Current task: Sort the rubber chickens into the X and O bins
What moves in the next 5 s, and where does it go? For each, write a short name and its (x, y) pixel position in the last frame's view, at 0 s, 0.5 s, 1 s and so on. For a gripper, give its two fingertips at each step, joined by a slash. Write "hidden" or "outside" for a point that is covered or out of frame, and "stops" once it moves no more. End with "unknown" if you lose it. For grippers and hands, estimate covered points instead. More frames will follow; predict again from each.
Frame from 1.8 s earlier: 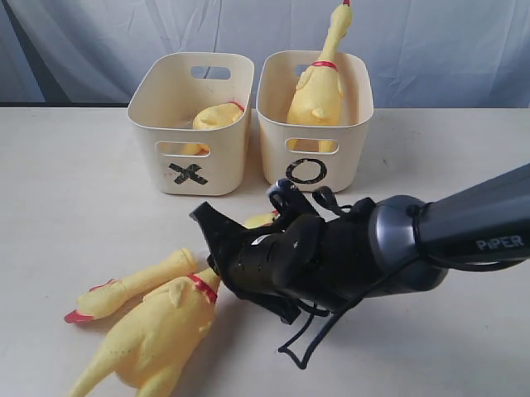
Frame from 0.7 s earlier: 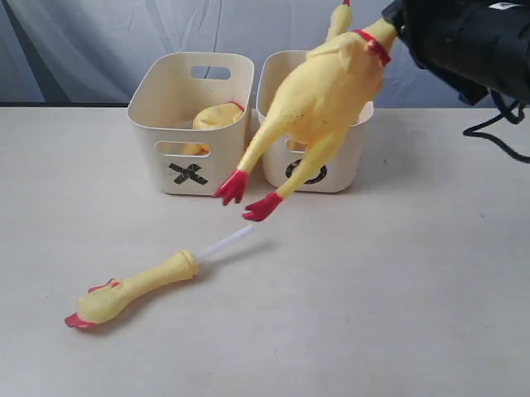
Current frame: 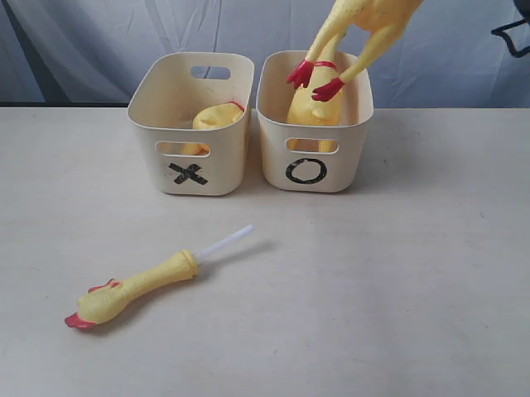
whole yellow rubber chicken: (379, 2) (348, 2) (331, 29) (313, 53) (304, 70) (300, 82) (293, 88) (290, 89) (284, 86) stops
robot's right gripper: outside outside outside outside outside (306, 2)/(316, 3) (291, 14)/(301, 15) (281, 15)/(309, 17) (279, 1)/(314, 5) outside outside

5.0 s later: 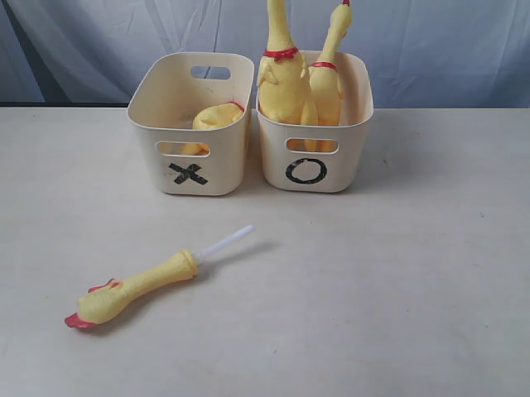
rubber chicken head with white tube: (146, 283) (146, 283) (146, 283) (146, 283) (146, 283) (146, 283) (146, 283) (146, 283) (147, 284) (144, 269) (131, 178)
robot's left gripper: outside outside/(8, 307) (30, 272)/(65, 327) (76, 295)/(93, 338) (95, 299)/(97, 304) (124, 250)/(126, 254) (143, 274)/(145, 279) (136, 251)/(151, 289) (137, 274)/(151, 311) (142, 280)/(149, 298) (119, 180)/(133, 193)
robot's right gripper: outside (454, 39)/(455, 39) outside outside outside outside outside outside outside outside outside

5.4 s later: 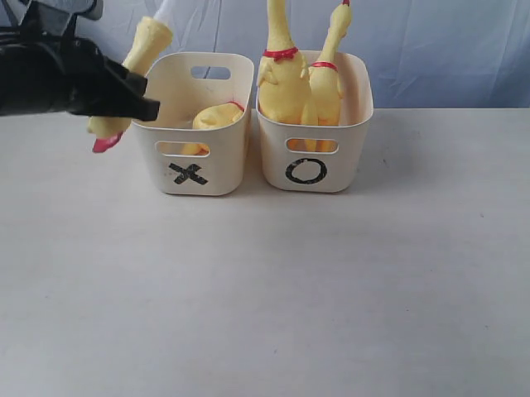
rubber chicken head with white tube: (132, 73) (159, 64) (185, 55) (199, 76) (189, 102) (186, 108) stops
robot's left gripper: (129, 75)/(147, 83) (155, 19)/(173, 25) (184, 43)/(199, 48) (194, 85)/(206, 93) (186, 82)/(213, 99) (185, 65)/(214, 83) (204, 43)/(204, 43) (143, 63)/(143, 63) (20, 94)/(20, 94) outside outside

